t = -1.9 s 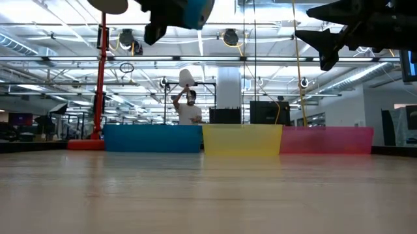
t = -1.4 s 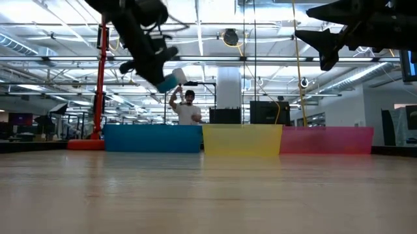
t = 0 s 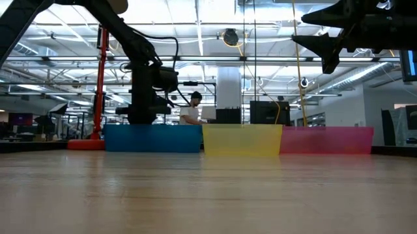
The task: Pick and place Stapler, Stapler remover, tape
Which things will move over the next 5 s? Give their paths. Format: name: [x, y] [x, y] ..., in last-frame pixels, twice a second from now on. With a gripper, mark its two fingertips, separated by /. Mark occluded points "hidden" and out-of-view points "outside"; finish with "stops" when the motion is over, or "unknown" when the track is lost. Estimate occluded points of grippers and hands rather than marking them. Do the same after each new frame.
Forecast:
robot's left gripper: [140, 141]/[141, 141] [139, 141]/[141, 141] [135, 137]/[144, 138] [149, 82]/[159, 76] [152, 21]/[155, 5] [112, 34]/[105, 11] [93, 62]/[85, 42] [92, 63]/[84, 44] stops
robot's right gripper: [297, 19]/[291, 38] [297, 19]/[291, 38] [299, 8]/[293, 27] outside/[300, 2] outside outside outside outside outside outside outside

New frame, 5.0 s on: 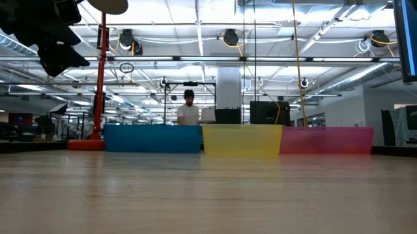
teal staple remover: hidden hidden hidden hidden hidden hidden [332, 29] [285, 37] [248, 60] [241, 87] [233, 115]
robot's left gripper: [89, 64]/[81, 43] [89, 64]/[81, 43] [89, 64]/[81, 43] [89, 64]/[81, 43] [88, 66]/[80, 46] [88, 67]/[79, 47] [88, 67]/[79, 47] [91, 67]/[84, 49] [91, 67]/[84, 49] [101, 52]/[95, 34] [102, 38]/[93, 20]
robot's right gripper: outside outside outside outside outside outside [414, 118]/outside [260, 22]/[261, 25] [248, 74]/[249, 76] [232, 95]/[233, 95] [234, 117]/[235, 118]

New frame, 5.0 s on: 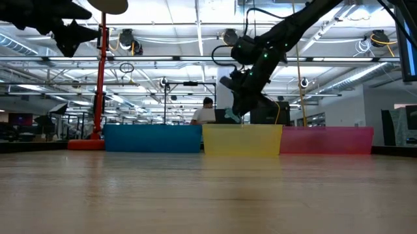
robot's left gripper: [102, 38]/[93, 20] [113, 60]/[104, 44] [112, 63]/[102, 45] [112, 63]/[101, 46] [109, 56]/[96, 37] [103, 55]/[88, 36] [102, 55]/[85, 36] [102, 55]/[85, 36] [102, 55]/[85, 36] [101, 59]/[85, 39] [101, 59]/[85, 39]
robot's right gripper: [234, 117]/[235, 118] [236, 123]/[238, 124] [235, 137]/[238, 138] [233, 137]/[238, 138] [230, 108]/[235, 111] [308, 55]/[314, 61] outside outside outside outside outside

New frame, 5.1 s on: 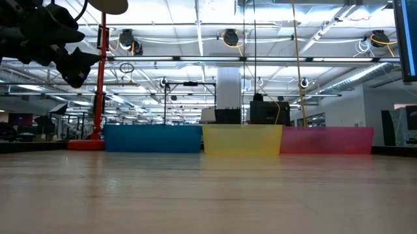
grey stapler: hidden hidden hidden [350, 12] [294, 33] [238, 55] [236, 86] [239, 111] hidden hidden hidden
robot's left gripper: [101, 59]/[85, 39] [101, 59]/[85, 38] [101, 59]/[85, 38] [101, 59]/[85, 39] [101, 59]/[85, 38] [100, 59]/[86, 38] [100, 63]/[85, 42] [104, 64]/[91, 45] stops
robot's right gripper: outside outside outside outside/[329, 0] [217, 33]/[218, 37] [227, 69]/[228, 70] [246, 93]/[247, 93] [246, 127]/[246, 127] [245, 136]/[246, 136] [245, 137]/[245, 136] [243, 142]/[244, 141]

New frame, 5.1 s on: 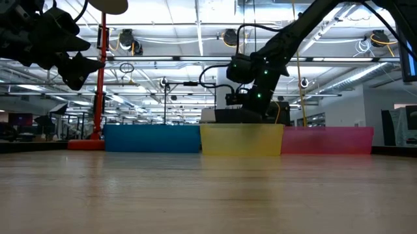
robot's left gripper: [104, 66]/[91, 48] [104, 66]/[91, 48] [104, 67]/[91, 49] [103, 69]/[90, 51] [102, 71]/[90, 54] [102, 71]/[90, 54] [103, 70]/[90, 52] [101, 68]/[88, 47] [100, 53]/[83, 33] [97, 51]/[81, 32] [95, 52]/[78, 34]
robot's right gripper: [243, 142]/[244, 142] [244, 140]/[245, 139] [242, 139]/[242, 139] [241, 139]/[241, 139] [241, 139]/[241, 139] [240, 140]/[242, 139] [238, 120]/[244, 121] [246, 54]/[250, 60] [277, 57]/[281, 64] [316, 56]/[317, 66] [341, 51]/[340, 62]

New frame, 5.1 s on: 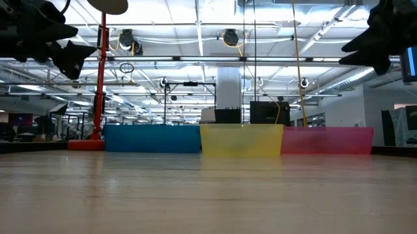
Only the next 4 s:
robot's left gripper: [95, 50]/[78, 33] [99, 52]/[85, 37] [103, 57]/[89, 43] [102, 56]/[87, 42] stops
robot's right gripper: [341, 52]/[340, 63] [322, 75]/[323, 85] [320, 85]/[321, 95] stops

